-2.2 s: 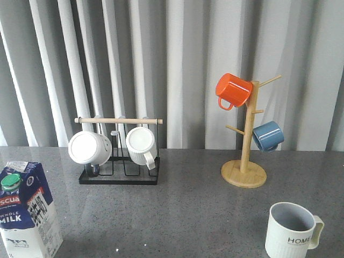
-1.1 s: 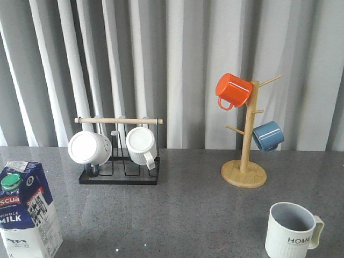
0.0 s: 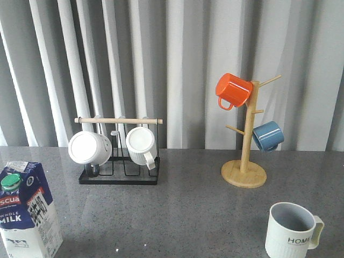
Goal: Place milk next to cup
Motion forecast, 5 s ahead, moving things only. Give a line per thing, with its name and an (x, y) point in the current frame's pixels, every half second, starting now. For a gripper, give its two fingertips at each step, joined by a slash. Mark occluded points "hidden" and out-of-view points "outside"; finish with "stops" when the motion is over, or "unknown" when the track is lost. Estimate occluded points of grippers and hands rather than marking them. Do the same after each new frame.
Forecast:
white HOME mug: (292, 232) (292, 232) (292, 232) (292, 232) (287, 229) (285, 219) (268, 217) (238, 225) (208, 233) (200, 235) (200, 235)
robot's right gripper: outside outside outside outside (325, 240)/outside (311, 224)/(316, 221) (278, 176)/(280, 176) (229, 220)/(230, 220) (225, 241)/(236, 235) (245, 221)/(264, 212) outside

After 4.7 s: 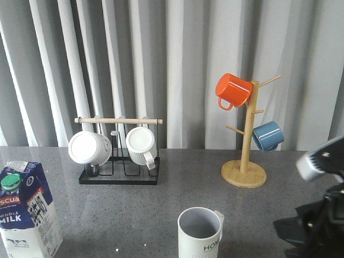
blue and white milk carton: (28, 212) (28, 212) (28, 212) (28, 212) (28, 212) (28, 212) (36, 208) (80, 189) (116, 181) (135, 194) (141, 205)
robot's left gripper: outside outside outside outside/(11, 135) outside/(14, 152) outside/(26, 167) (9, 185)/(37, 185) (46, 172)/(62, 170) (105, 138)/(119, 137) (126, 169)/(141, 169) (134, 177)/(149, 178)
robot's right gripper: (284, 229)/(302, 218) outside outside stops

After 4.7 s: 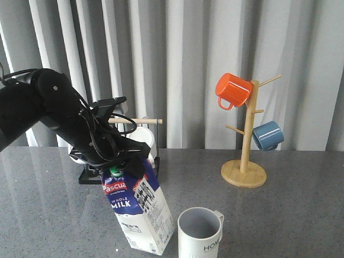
blue and white milk carton: (140, 204) (143, 205) (146, 207) (145, 208) (148, 206) (154, 205) stops
robot's left gripper: (129, 174)/(144, 174) (136, 177)/(150, 178) (134, 177)/(153, 178) (133, 178)/(153, 178) (133, 178)/(154, 178) (134, 178)/(159, 177) (127, 158)/(153, 157) (80, 86)/(109, 83) outside outside outside

